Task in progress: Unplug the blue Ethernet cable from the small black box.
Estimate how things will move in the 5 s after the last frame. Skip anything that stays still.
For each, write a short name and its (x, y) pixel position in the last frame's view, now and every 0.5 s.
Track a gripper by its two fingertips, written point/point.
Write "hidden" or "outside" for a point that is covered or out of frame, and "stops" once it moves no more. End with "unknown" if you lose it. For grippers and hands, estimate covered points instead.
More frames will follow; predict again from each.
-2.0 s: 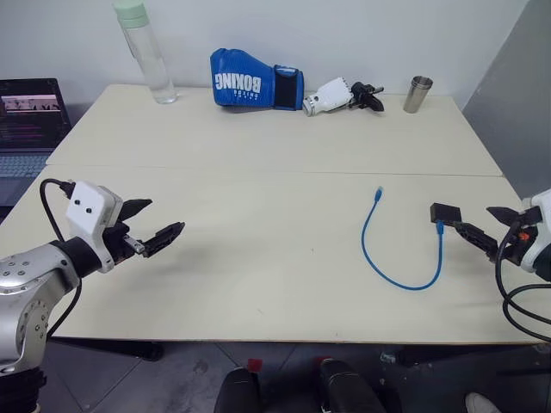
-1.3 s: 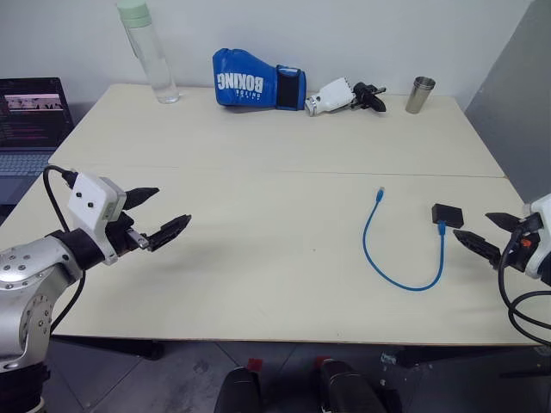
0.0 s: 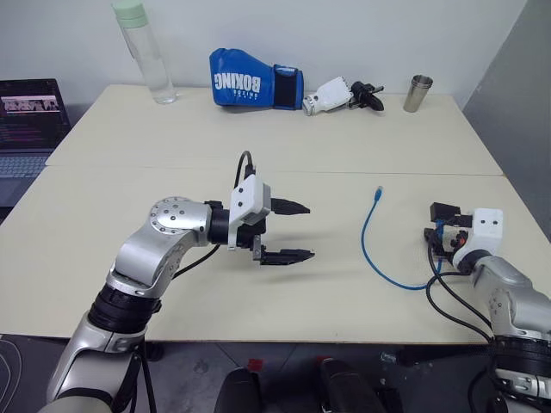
small black box: (446, 215) (446, 215) (356, 178) (271, 209) (265, 213) (264, 211) (264, 211) (267, 206) (270, 203) stops
blue Ethernet cable: (401, 245) (401, 245) (386, 234) (349, 219) (342, 217) (342, 216) (342, 216) (343, 218) (344, 222) stops
left gripper: (310, 211)/(314, 254) (310, 211)/(313, 254) (264, 199)/(275, 231) (254, 194)/(264, 209) (261, 197)/(270, 212) (261, 200)/(268, 211) (263, 203)/(267, 209) (266, 200)/(269, 205) (271, 199)/(273, 205) stops
right gripper: (447, 221)/(425, 230) (444, 221)/(437, 225) (369, 192)/(365, 196) (292, 207)/(294, 216) (286, 211)/(288, 220) (285, 210)/(288, 219) (285, 209)/(288, 219) (286, 211)/(289, 212) (289, 216)/(291, 193) (286, 218)/(289, 200) (290, 224)/(292, 207)

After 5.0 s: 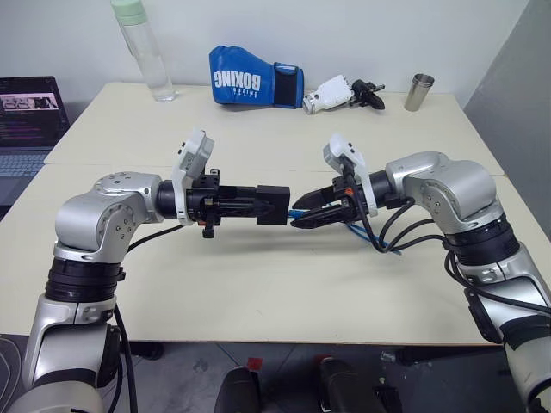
small black box: (273, 206) (272, 206) (275, 211) (277, 213) (278, 214) (278, 214) (278, 215) (278, 214) (278, 217) (263, 213) (261, 210)
blue Ethernet cable: (345, 225) (344, 225) (347, 226) (348, 229) (349, 231) (349, 231) (349, 231) (349, 231) (349, 231) (366, 244) (374, 234)
left gripper: (273, 201)/(275, 207) (272, 202)/(275, 208) (275, 206)/(278, 213) (277, 208)/(280, 215) (279, 210)/(281, 217) (279, 211)/(281, 218) (279, 212)/(281, 218) (279, 211)/(281, 218) (279, 213)/(281, 220) (264, 209)/(266, 216) (261, 205)/(264, 212)
right gripper: (290, 224)/(292, 207) (291, 220)/(294, 213) (292, 224)/(293, 215) (297, 233)/(297, 217) (299, 240)/(300, 219) (289, 232)/(292, 214) (293, 232)/(294, 216) (292, 228)/(294, 219) (294, 231)/(294, 222) (336, 221)/(337, 217) (340, 202)/(350, 190)

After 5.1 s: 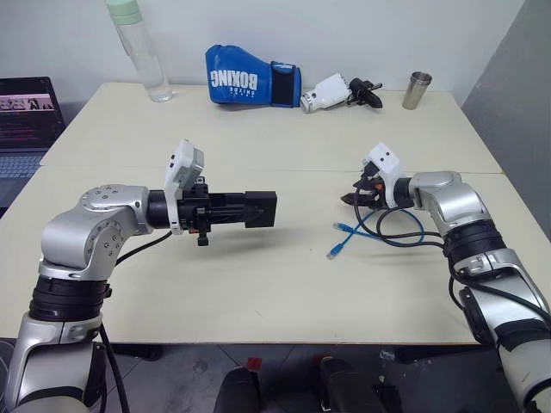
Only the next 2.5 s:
small black box: (261, 209) (232, 196) (205, 192) stops
left gripper: (261, 205)/(263, 211) (230, 192)/(236, 197) (199, 187)/(211, 192) (191, 192)/(215, 201) (175, 199)/(206, 213) (173, 188)/(203, 213)
right gripper: (341, 198)/(353, 185) (305, 203)/(319, 180) (276, 207)/(290, 179) (275, 209)/(289, 179) (288, 216)/(302, 186) (319, 231)/(330, 199)

